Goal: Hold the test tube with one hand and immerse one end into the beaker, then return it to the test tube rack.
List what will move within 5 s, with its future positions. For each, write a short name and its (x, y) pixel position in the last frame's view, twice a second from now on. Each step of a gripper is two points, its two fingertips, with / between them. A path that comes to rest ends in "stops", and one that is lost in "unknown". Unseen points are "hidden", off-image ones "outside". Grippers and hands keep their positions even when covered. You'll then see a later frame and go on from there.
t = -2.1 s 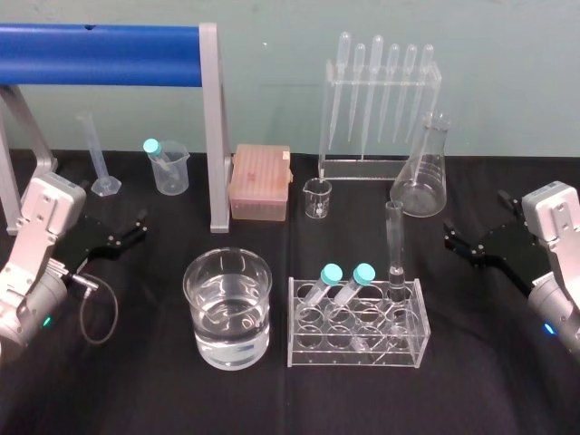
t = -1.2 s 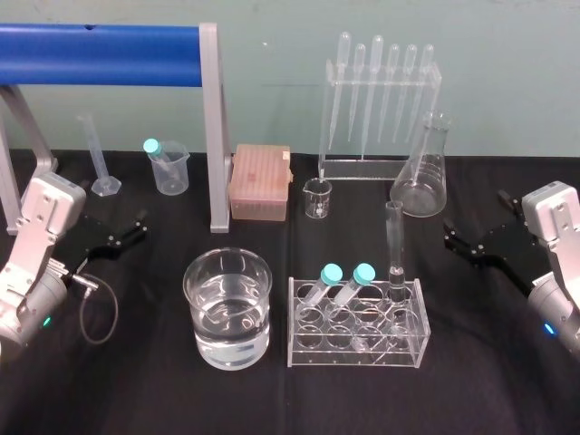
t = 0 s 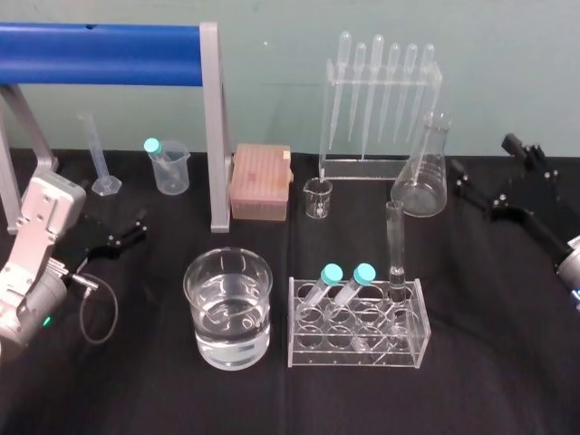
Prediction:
glass test tube: (397, 265) (397, 265) (397, 265) (397, 265) (397, 265) (397, 265) (397, 265) (399, 251) (401, 237) (401, 184) (378, 165)
robot's right gripper: (451, 162)/(503, 140) (398, 183)/(434, 146) (369, 213)/(404, 181) (363, 225)/(398, 194) (364, 229)/(399, 198) (365, 228)/(398, 199) (372, 220)/(390, 205) (379, 217)/(387, 209) (384, 196)/(392, 190) (396, 129)/(404, 122) (360, 106)/(368, 98)

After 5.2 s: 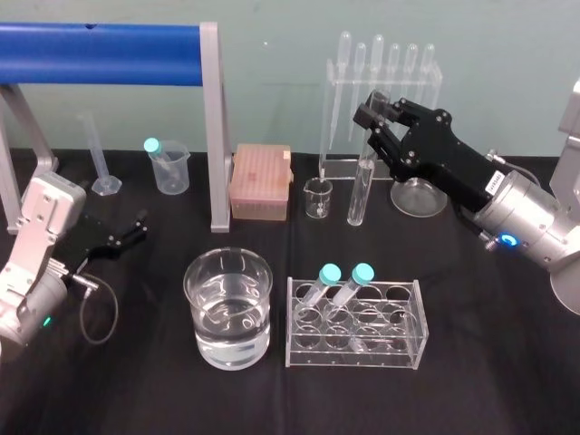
glass test tube: (368, 157) (369, 156) (370, 156) (370, 156) (369, 155) (326, 142) (268, 184) (233, 217) (221, 239) (221, 253) (221, 256)
robot's right gripper: (358, 107)/(366, 99) (360, 106)/(368, 97) (361, 105)/(370, 96) (361, 105)/(369, 96) (361, 105)/(369, 96) (333, 73)/(340, 62) (253, 130)/(257, 118) (203, 169)/(206, 157) (182, 200)/(185, 188) (185, 222)/(188, 210) (184, 223)/(188, 211)

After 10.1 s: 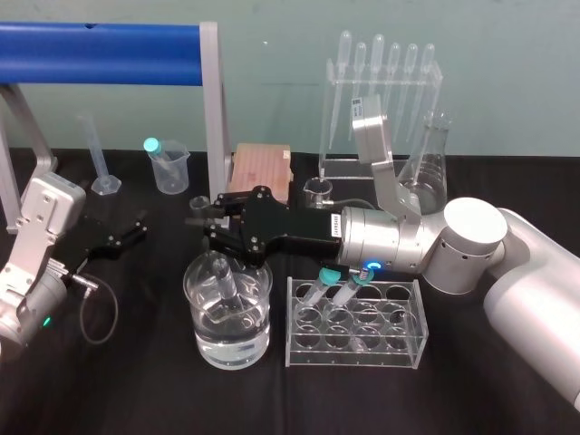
glass test tube: (218, 256) (218, 256) (218, 256) (218, 256) (223, 224) (268, 147) (373, 147) (397, 189) (408, 224) (407, 234) (406, 243)
robot's right gripper: (185, 223)/(188, 211) (184, 223)/(188, 211) (185, 223)/(188, 211) (185, 223)/(188, 211) (189, 191)/(192, 178) (248, 78)/(253, 64) (375, 92)/(384, 81) (408, 140)/(417, 131) (392, 171)/(401, 162) (391, 181)/(399, 173) (388, 193)/(395, 185)

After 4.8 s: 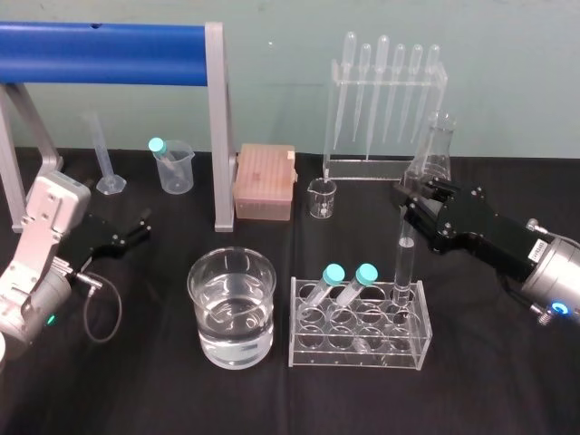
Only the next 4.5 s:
glass test tube: (407, 238) (403, 250) (397, 260) (396, 264) (394, 266) stops
robot's right gripper: (388, 185)/(396, 178) (383, 200)/(391, 192) (374, 213)/(381, 206) (373, 216)/(380, 209) (366, 220)/(383, 202) (360, 228)/(391, 196) (355, 205)/(386, 169) (425, 130)/(471, 102) (440, 211)/(484, 197) (438, 220)/(481, 207)

